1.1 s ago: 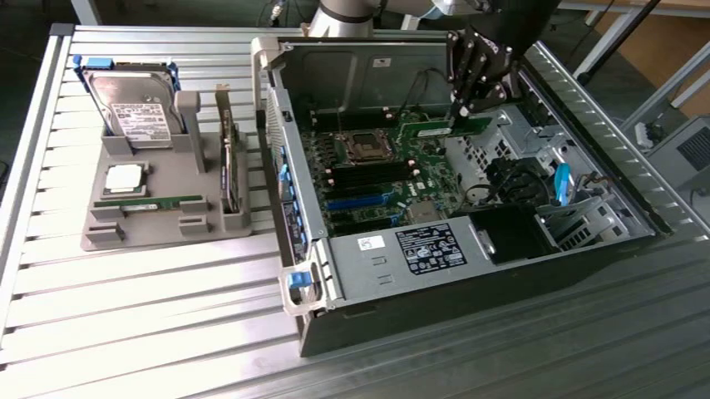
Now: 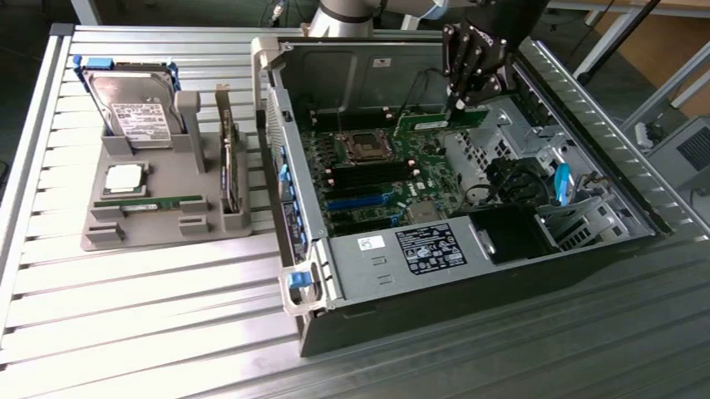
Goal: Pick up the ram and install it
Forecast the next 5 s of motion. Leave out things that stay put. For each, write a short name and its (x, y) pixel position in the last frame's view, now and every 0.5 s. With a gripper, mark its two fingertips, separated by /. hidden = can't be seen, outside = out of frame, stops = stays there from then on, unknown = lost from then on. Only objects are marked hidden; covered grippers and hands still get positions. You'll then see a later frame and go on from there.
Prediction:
green RAM stick: (442, 121) (442, 121) (442, 121) (440, 122) (436, 124) (433, 129) (430, 133) (428, 135) (426, 137) stops
gripper: (450, 115)/(451, 116) (450, 115)/(451, 116) (450, 115)/(451, 116) (449, 115)/(450, 116) (444, 117)/(445, 118) (440, 122)/(441, 122) (438, 126)/(438, 127) (437, 128)/(438, 129) (436, 131)/(436, 132) stops

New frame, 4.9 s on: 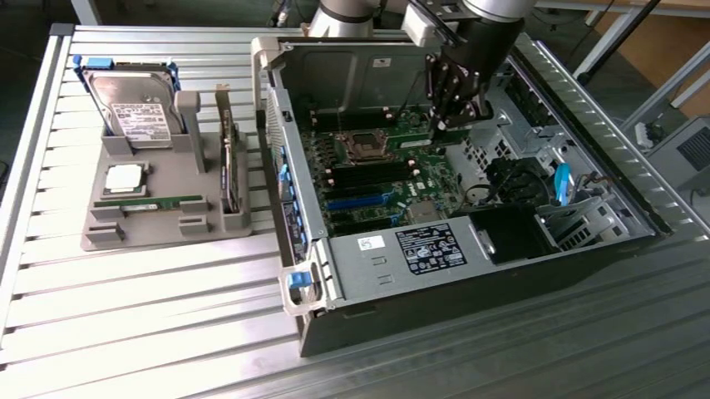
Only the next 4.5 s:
green RAM stick: (424, 140) (423, 143) (422, 145) (421, 147) (420, 149) (419, 152) (418, 154) (417, 156) stops
gripper: (434, 135)/(434, 136) (433, 137)/(433, 138) (432, 140)/(432, 140) (430, 142)/(430, 143) (429, 145)/(429, 146) (428, 147)/(428, 148) (427, 149)/(427, 150) (426, 150)/(427, 151) stops

